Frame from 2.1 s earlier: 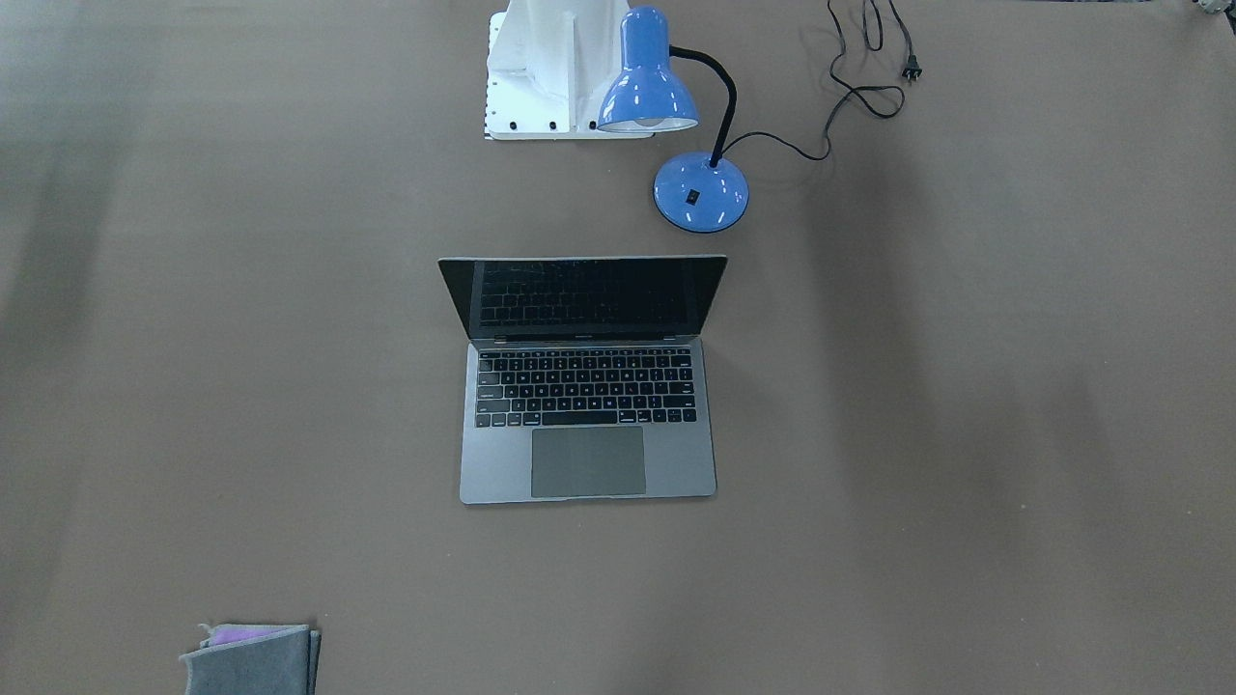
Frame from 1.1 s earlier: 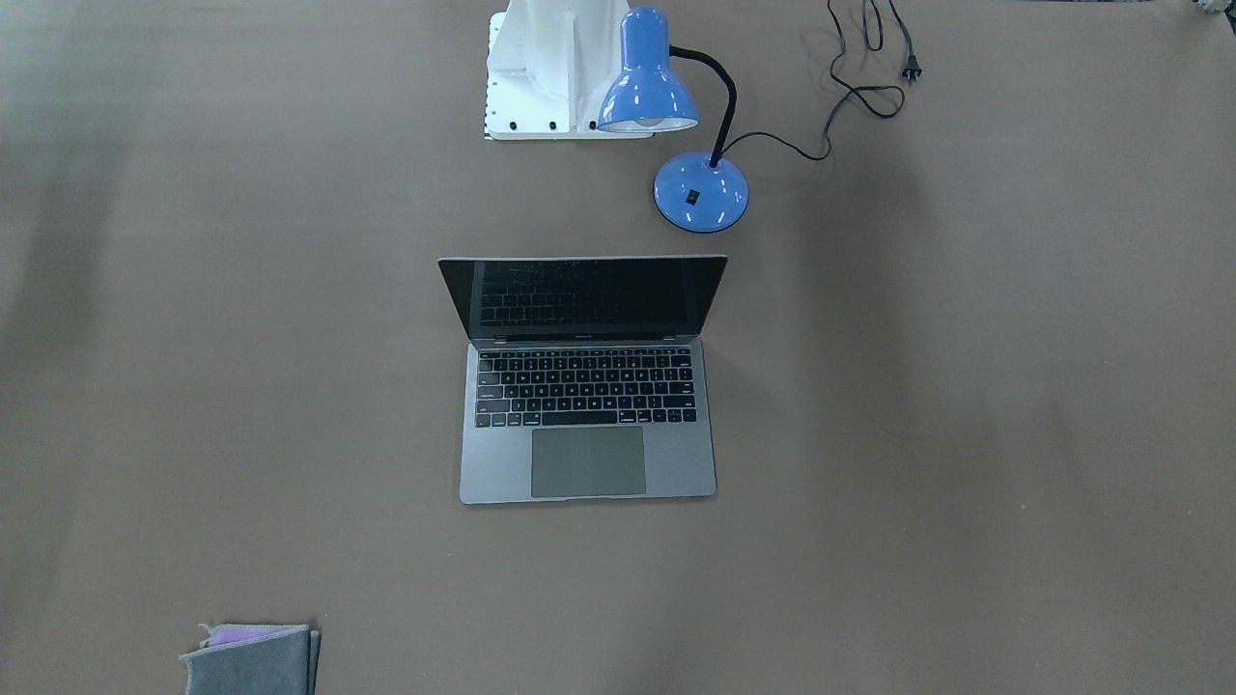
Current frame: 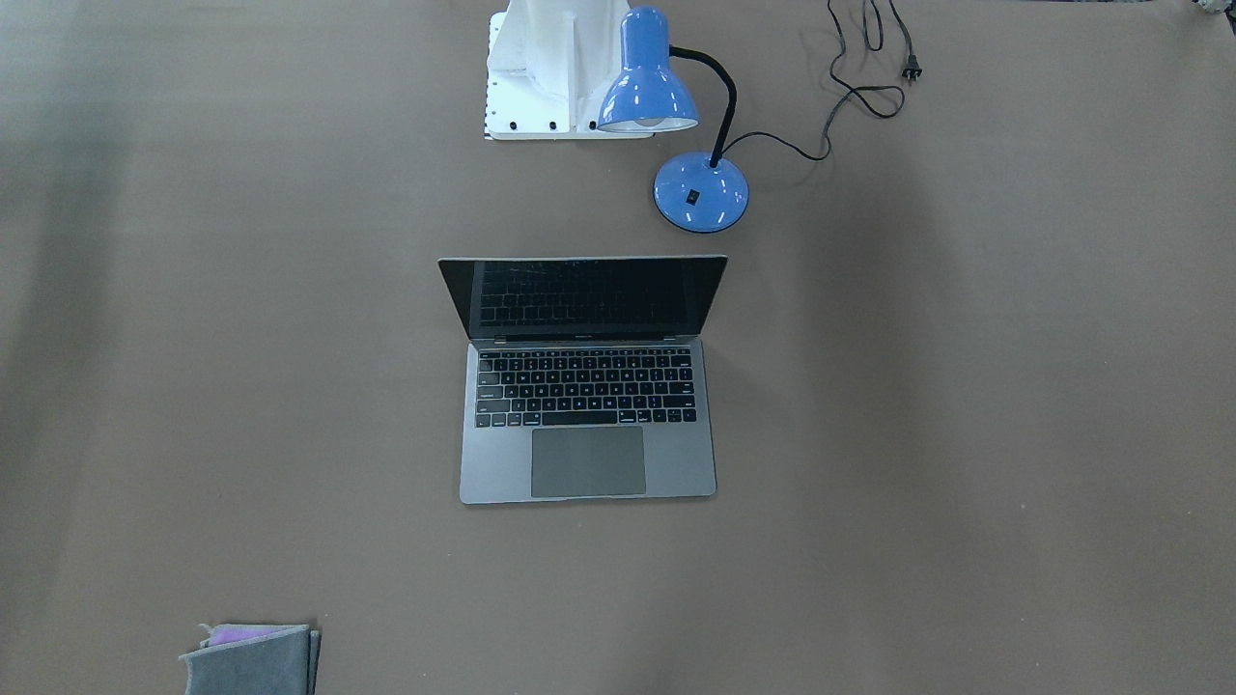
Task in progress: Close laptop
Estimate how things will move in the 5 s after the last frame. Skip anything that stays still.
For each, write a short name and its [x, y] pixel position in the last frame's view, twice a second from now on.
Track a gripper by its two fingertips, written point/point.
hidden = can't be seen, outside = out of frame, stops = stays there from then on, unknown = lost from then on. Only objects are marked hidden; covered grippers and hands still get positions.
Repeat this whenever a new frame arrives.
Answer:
gray laptop: [585, 378] [585, 378] [585, 378] [585, 378] [585, 378] [585, 378] [585, 378] [585, 381] [585, 384] [585, 395] [585, 413]
robot's left gripper: outside outside/[1225, 247] [1184, 306]/[1113, 261] [1017, 306]/[967, 267] [838, 247]/[836, 245] [728, 219]/[728, 219] [683, 220]/[683, 220] [676, 227]/[676, 227] [681, 248]/[681, 248] [691, 295]/[691, 295] [713, 320]/[713, 320]
robot's right gripper: outside outside outside [107, 232]/[59, 253] [247, 210]/[247, 210] [397, 207]/[397, 207] [463, 219]/[463, 219] [469, 245]/[469, 245] [462, 265]/[462, 265] [465, 293]/[465, 293] [465, 321]/[465, 321]

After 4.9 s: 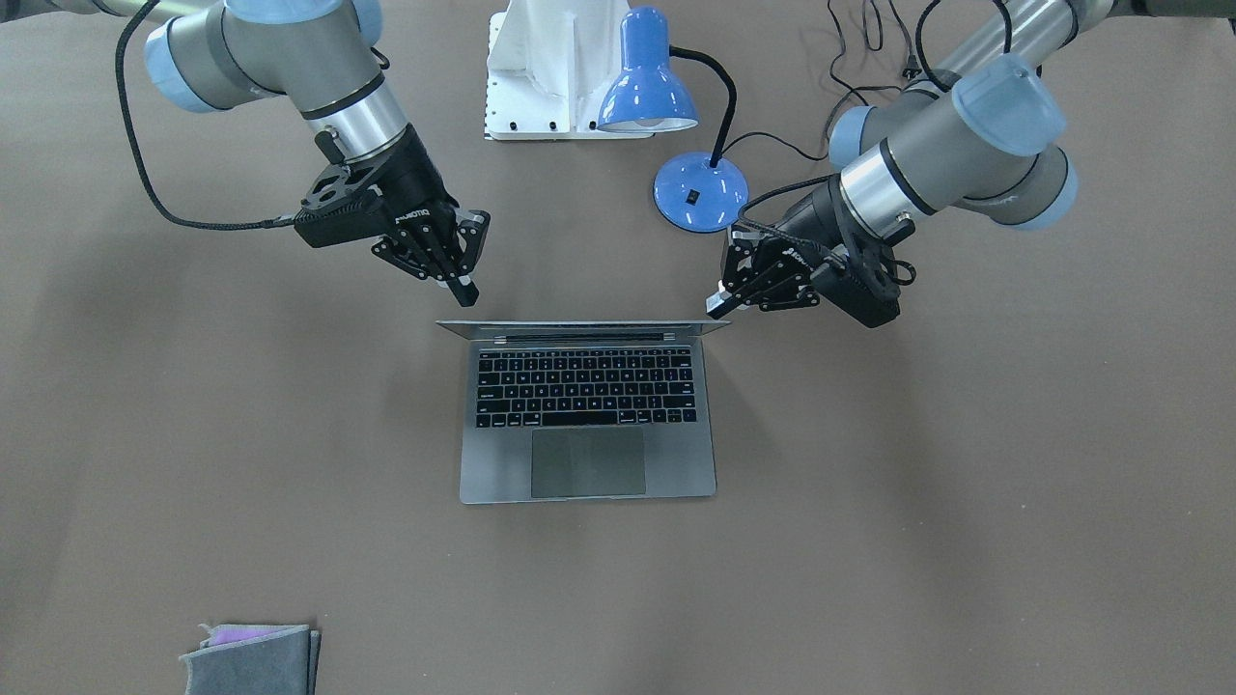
robot's left gripper: [708, 316]/[708, 316] [714, 337]/[714, 337] [710, 387]/[710, 387] [720, 438]/[720, 438] [690, 445]/[690, 445] [675, 433]/[675, 433] [752, 374]/[750, 374] [989, 356]/[932, 335] [1202, 344]/[1119, 315] outside/[1233, 267] outside
robot's right gripper: [466, 310]/[466, 310] [464, 357]/[464, 357] [470, 393]/[470, 393] [465, 427]/[465, 427] [460, 451]/[460, 451] [471, 440]/[471, 440] [393, 411]/[393, 411] [220, 403]/[178, 404] outside outside outside

